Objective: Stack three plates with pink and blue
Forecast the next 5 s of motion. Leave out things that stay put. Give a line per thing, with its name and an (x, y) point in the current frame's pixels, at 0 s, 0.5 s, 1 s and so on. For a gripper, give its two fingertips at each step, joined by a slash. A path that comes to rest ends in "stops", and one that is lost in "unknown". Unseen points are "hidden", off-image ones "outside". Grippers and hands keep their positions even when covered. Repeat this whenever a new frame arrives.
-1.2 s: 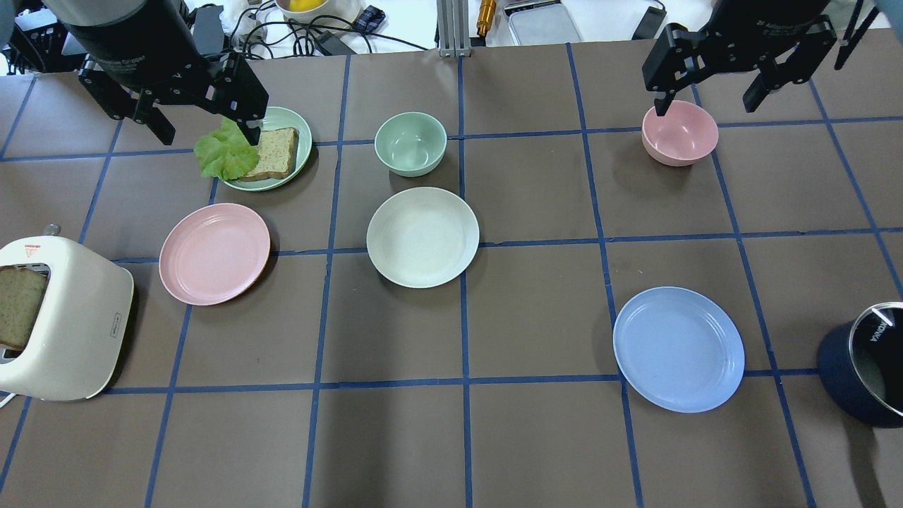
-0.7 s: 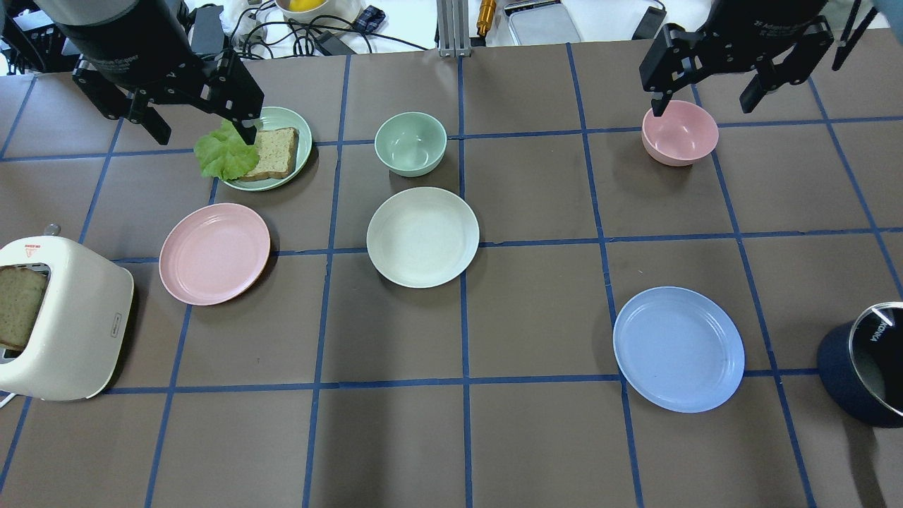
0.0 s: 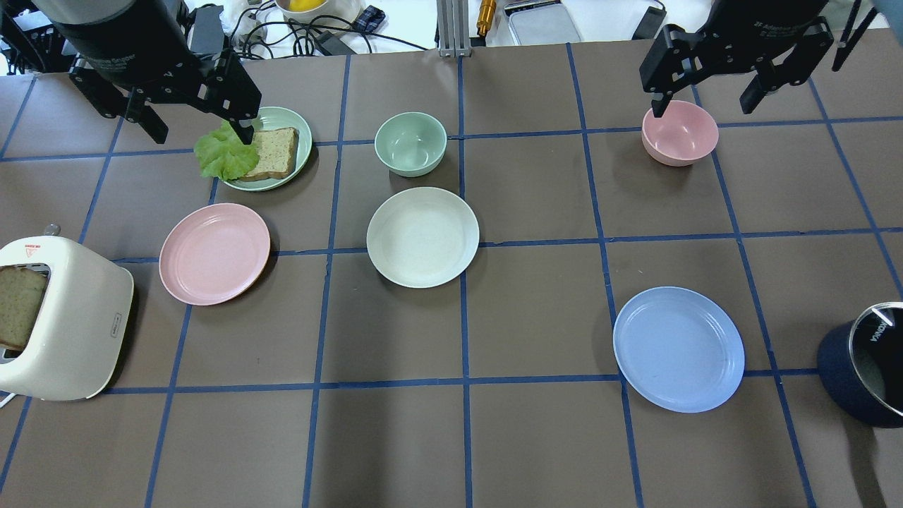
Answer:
pink plate: (214, 254) (214, 254) (214, 254) (214, 254) (214, 254) (215, 254) (222, 256) (254, 242) (320, 212) (394, 219) (411, 227)
blue plate: (679, 349) (679, 349) (679, 349) (679, 349) (679, 349) (679, 349) (679, 349) (678, 347) (673, 333) (678, 318) (691, 289)
robot's left gripper: (168, 138)/(247, 138) (171, 138)/(249, 136) (178, 150)/(252, 145) (206, 194)/(265, 189) (236, 243)/(285, 243) (252, 258)/(282, 260) (270, 258)/(273, 258) (301, 237)/(303, 237) (377, 205)/(379, 205) (449, 219)/(451, 219) (467, 232)/(470, 233)
robot's right gripper: (658, 111)/(740, 108) (658, 123)/(738, 120) (691, 183)/(764, 184) (737, 253)/(802, 260) (714, 316)/(773, 325) (703, 329)/(755, 340) (703, 330)/(749, 338) (721, 337)/(741, 340) (729, 337)/(732, 338) (737, 323)/(739, 323) (761, 285)/(764, 286)

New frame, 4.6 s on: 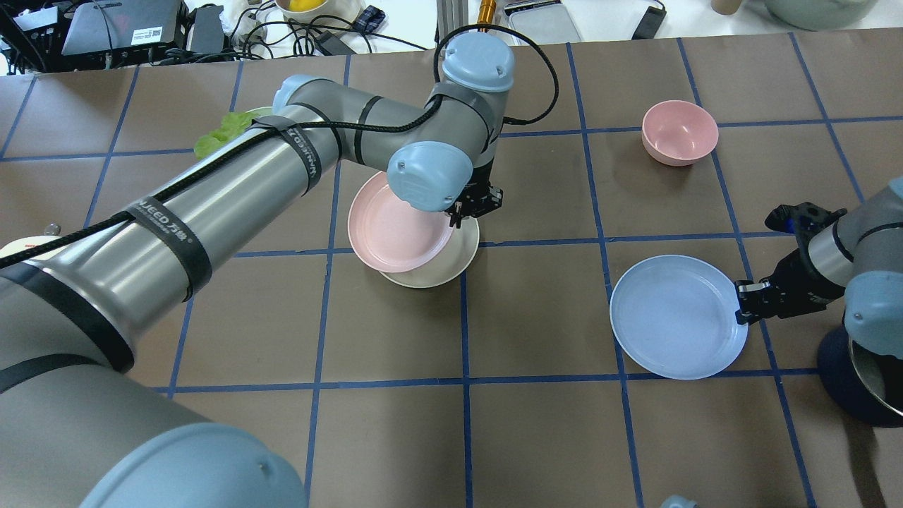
pink plate: (402, 220) (412, 228) (422, 236) (422, 236) (422, 236) (422, 236) hidden (422, 236) stops
blue plate: (679, 316) (693, 286) (699, 257) (609, 245) (518, 233) (430, 222) (421, 235) (431, 230) (426, 232) stops
robot's left gripper: (453, 221)/(455, 222) (467, 232)/(471, 233) (419, 196)/(465, 201) (308, 154)/(370, 152) (252, 151)/(323, 154) (238, 164)/(312, 160) (237, 163)/(311, 158) (236, 160)/(310, 156) stops
robot's right gripper: (739, 319)/(742, 320) (762, 283)/(765, 284) (770, 258)/(772, 258) (695, 234)/(698, 234) (570, 229)/(572, 230) (484, 233)/(487, 234) (474, 244)/(476, 245) (486, 237)/(489, 237) (486, 235)/(489, 235) (479, 205)/(515, 216) (546, 140)/(603, 148)

